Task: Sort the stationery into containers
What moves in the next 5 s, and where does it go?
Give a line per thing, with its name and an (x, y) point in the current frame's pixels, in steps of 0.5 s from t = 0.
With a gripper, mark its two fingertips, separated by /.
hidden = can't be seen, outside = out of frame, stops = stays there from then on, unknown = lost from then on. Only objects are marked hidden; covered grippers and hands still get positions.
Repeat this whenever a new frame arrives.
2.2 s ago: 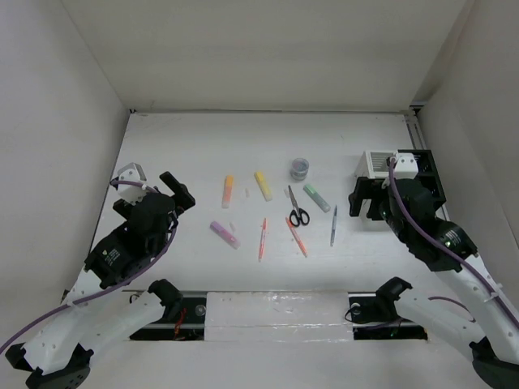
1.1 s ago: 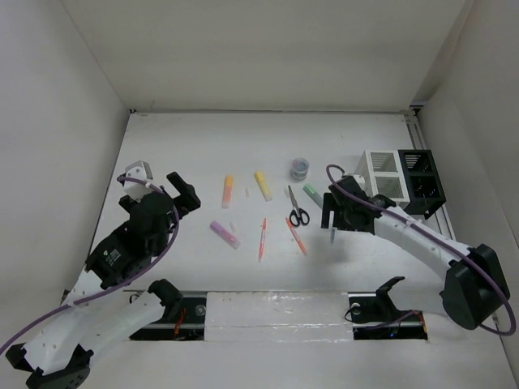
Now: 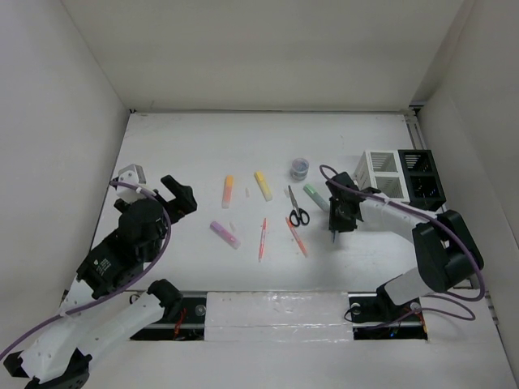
blue pen: (334, 224) (334, 224) (336, 207) (329, 210) (327, 211) (326, 212) (326, 213) (325, 213) (318, 217) (295, 220) (276, 213)
small clear pen cap: (247, 193) (247, 193) (247, 193) hidden hidden hidden hidden hidden hidden hidden (264, 160)
robot's left gripper: (159, 200)/(190, 187) (160, 200)/(191, 187) (200, 194)/(230, 182) (231, 198)/(259, 189) (241, 199)/(261, 194) (246, 192)/(258, 190) (245, 192)/(253, 190) (248, 191)/(250, 191) (246, 193)/(247, 192) (251, 146)/(253, 146) (263, 158)/(264, 158)
robot's right gripper: (332, 230)/(339, 230) (335, 230)/(335, 230) (336, 212)/(337, 212) (330, 216)/(330, 216) (327, 217)/(327, 217) (326, 218)/(327, 218) (326, 218)/(327, 218) (326, 219)/(326, 219) (322, 221)/(322, 221) (291, 228)/(292, 227) (273, 220)/(274, 220)

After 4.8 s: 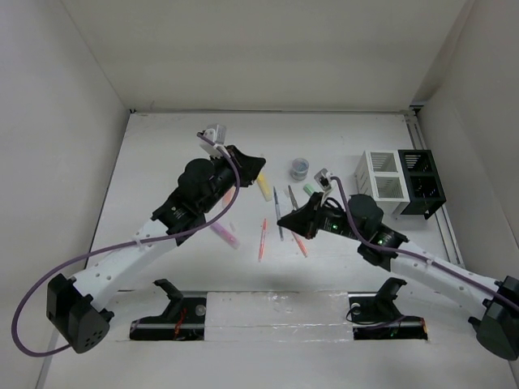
blue pen: (278, 214) (274, 211) (271, 207) (270, 204) (271, 203) (272, 203) (272, 201) (271, 201) (273, 198) (272, 195) (271, 191)
robot's left gripper: (261, 158)/(262, 158) (268, 160)/(268, 160) (266, 163)/(267, 163) (267, 163)/(267, 163) (267, 163)/(268, 163) (268, 164)/(269, 164) (270, 164)/(270, 164) (269, 166)/(270, 166) (269, 166)/(270, 166) (269, 162)/(269, 163) (269, 155)/(270, 156)
robot's right gripper: (277, 221)/(277, 221) (272, 219)/(272, 219) (270, 215)/(271, 215) (269, 213)/(269, 213) (269, 212)/(270, 212) (271, 211)/(271, 211) (270, 209)/(270, 209) (270, 207)/(270, 207) (274, 204)/(274, 204) (272, 201)/(272, 201) (267, 195)/(267, 195)

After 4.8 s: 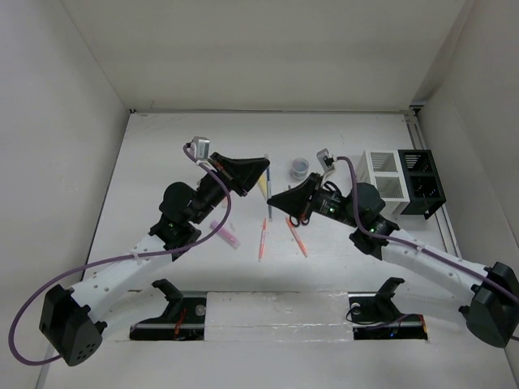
blue pen: (269, 191) (272, 190) (274, 188) (272, 185) (270, 184) (268, 181) (266, 179) (265, 178) (265, 170) (283, 148) (328, 136)
small clear pen cap: (267, 160) (270, 160) (271, 159) (269, 157) (267, 156) (265, 153) (262, 150) (260, 150) (261, 144) (283, 125) (331, 116)
robot's left gripper: (267, 159)/(267, 159) (268, 155)/(269, 155) (271, 160)/(272, 160) (269, 158)/(270, 158) (267, 156)/(268, 157) (264, 155)/(265, 155) (263, 153)/(264, 153) (260, 152)/(261, 153) (256, 147)/(258, 148) (231, 147)/(253, 152) (195, 173)/(226, 166)
robot's right gripper: (269, 198)/(269, 197) (269, 193)/(269, 193) (273, 197)/(273, 196) (272, 192)/(272, 192) (271, 190)/(271, 190) (268, 188)/(268, 188) (267, 185)/(268, 185) (266, 184)/(266, 184) (264, 180)/(265, 180) (266, 167)/(266, 167) (352, 131)/(352, 131)

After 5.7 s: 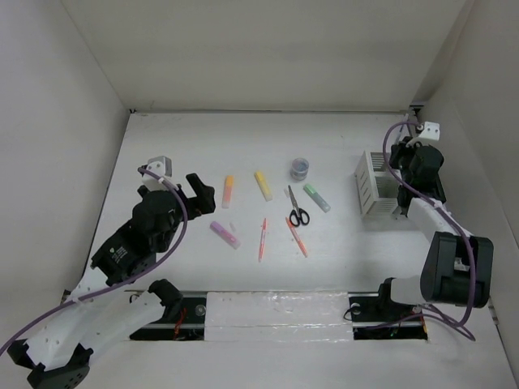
blue pen: (400, 134) hidden hidden hidden hidden (385, 165) (385, 165) (385, 165) (385, 165) (385, 165) hidden
orange pen: (296, 237) (296, 237) (296, 237) (296, 237) (296, 237) (296, 237) (296, 237) (296, 236) (292, 234) (308, 221) (337, 204)
small clear pen cap: (405, 118) hidden hidden hidden hidden (392, 154) stops
robot's left gripper: (180, 194)/(212, 188) (179, 194)/(211, 188) (180, 194)/(212, 188) (181, 194)/(214, 188) (178, 194)/(210, 186) (174, 197)/(206, 187) (174, 198)/(206, 187) (174, 198)/(206, 187) (174, 198)/(206, 188) (204, 186)/(234, 175) (266, 180)/(290, 173)
robot's right gripper: (394, 145)/(395, 145) (388, 149)/(388, 149) (384, 156)/(388, 157) (374, 153)/(394, 159) (354, 127)/(382, 130) (290, 191)/(312, 182) (291, 234)/(306, 227) (292, 241)/(300, 237) (291, 237)/(291, 237) (310, 216)/(310, 216) (354, 194)/(354, 194)

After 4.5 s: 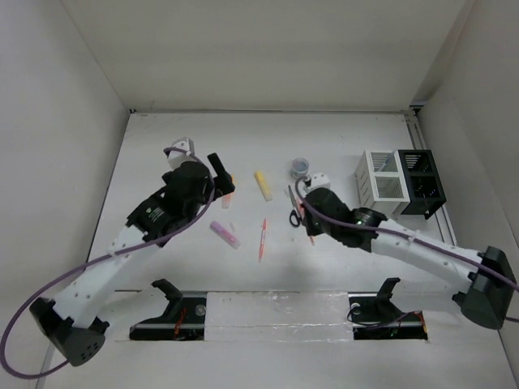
orange pen: (307, 222) (336, 204) (347, 197) (344, 198) (343, 199) (343, 199) (339, 199) (294, 213) (271, 202) (271, 197) (273, 195)
small clear pen cap: (286, 193) (286, 193) hidden hidden hidden hidden hidden hidden (264, 161) stops
robot's left gripper: (200, 188)/(230, 177) (262, 181)/(287, 173) (280, 192)/(292, 188) (282, 190)/(291, 187) (280, 193)/(287, 191) (283, 192)/(284, 192) (280, 192)/(281, 192) (251, 139)/(252, 138) (261, 157)/(262, 157) stops
robot's right gripper: (306, 221)/(306, 221) (353, 194)/(354, 194) (347, 196)/(348, 196) (344, 198)/(345, 198) (343, 198)/(343, 198) (343, 198)/(343, 198) (343, 198)/(343, 198) (291, 216)/(292, 216) (268, 204)/(268, 204) (269, 200)/(270, 200) (272, 197)/(272, 197)

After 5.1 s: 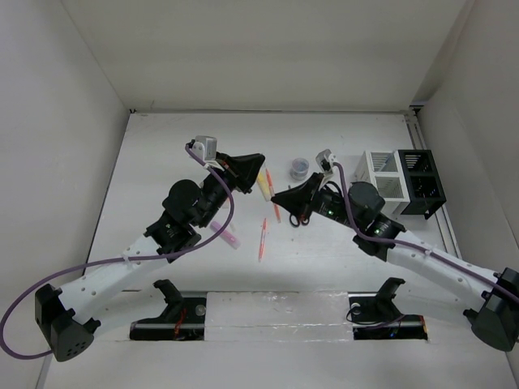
orange pen: (273, 194) (272, 194) (272, 192) (272, 189) (271, 183) (270, 178) (272, 180) (269, 176) (268, 162) (315, 133) (389, 128)
small clear pen cap: (264, 160) (264, 160) (264, 160) (265, 159) (267, 156) (271, 149) (268, 151) (265, 148) (267, 136) (319, 110) (397, 108)
robot's left gripper: (261, 154)/(262, 154) (261, 154)/(262, 154) (261, 154)/(262, 154) (262, 154)/(263, 154) (265, 151)/(266, 151) (270, 145)/(271, 145) (266, 148)/(267, 148) (264, 145)/(265, 145) (254, 149)/(277, 154) (202, 152)/(230, 141) (187, 194)/(221, 188)
robot's right gripper: (272, 197)/(272, 197) (271, 198)/(271, 197) (270, 196)/(270, 195) (270, 192)/(270, 192) (271, 183)/(271, 183) (269, 177)/(269, 177) (271, 177)/(271, 177) (268, 175)/(268, 174) (267, 161)/(267, 161) (316, 135)/(316, 135) (403, 129)/(403, 129)

